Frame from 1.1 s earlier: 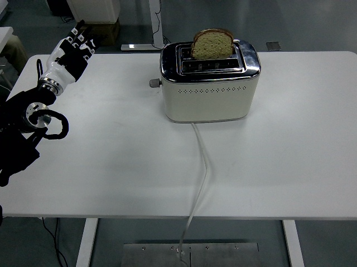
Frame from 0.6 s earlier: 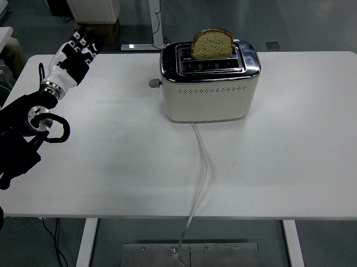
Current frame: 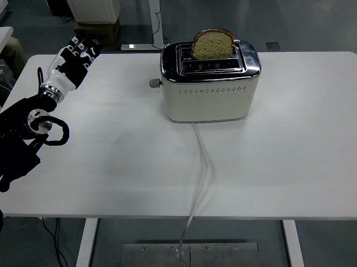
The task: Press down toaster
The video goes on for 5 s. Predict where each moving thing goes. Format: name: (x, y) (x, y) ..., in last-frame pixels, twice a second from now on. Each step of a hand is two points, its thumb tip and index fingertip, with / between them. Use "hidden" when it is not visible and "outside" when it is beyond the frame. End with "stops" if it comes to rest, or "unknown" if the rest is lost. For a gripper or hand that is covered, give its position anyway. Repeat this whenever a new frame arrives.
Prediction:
black and white robot hand: (103, 45)/(85, 29) (103, 45)/(85, 29) (109, 42)/(92, 26) (130, 39)/(117, 14) (145, 53)/(147, 10) (127, 87)/(147, 39) (93, 116)/(118, 74) (115, 121)/(137, 83) (127, 119)/(150, 81) (131, 120)/(154, 81) (133, 123)/(155, 85)

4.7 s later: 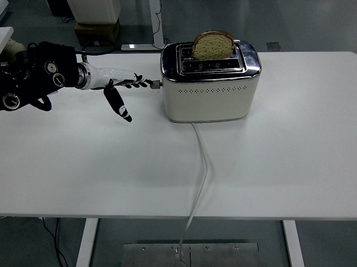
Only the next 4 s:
slice of bread: (213, 51) (213, 55) (213, 59) (213, 62) (213, 60) (214, 48) stops
gray toaster lever: (156, 85) (156, 88) (156, 91) (157, 95) (156, 94) (155, 83) stops
black and white robot hand: (131, 121)/(153, 83) (134, 124)/(156, 86) (137, 126)/(158, 89) (138, 130)/(158, 93) (133, 133)/(152, 95) (125, 122)/(141, 83) (137, 45)/(139, 7) outside (60, 28)/(41, 2)

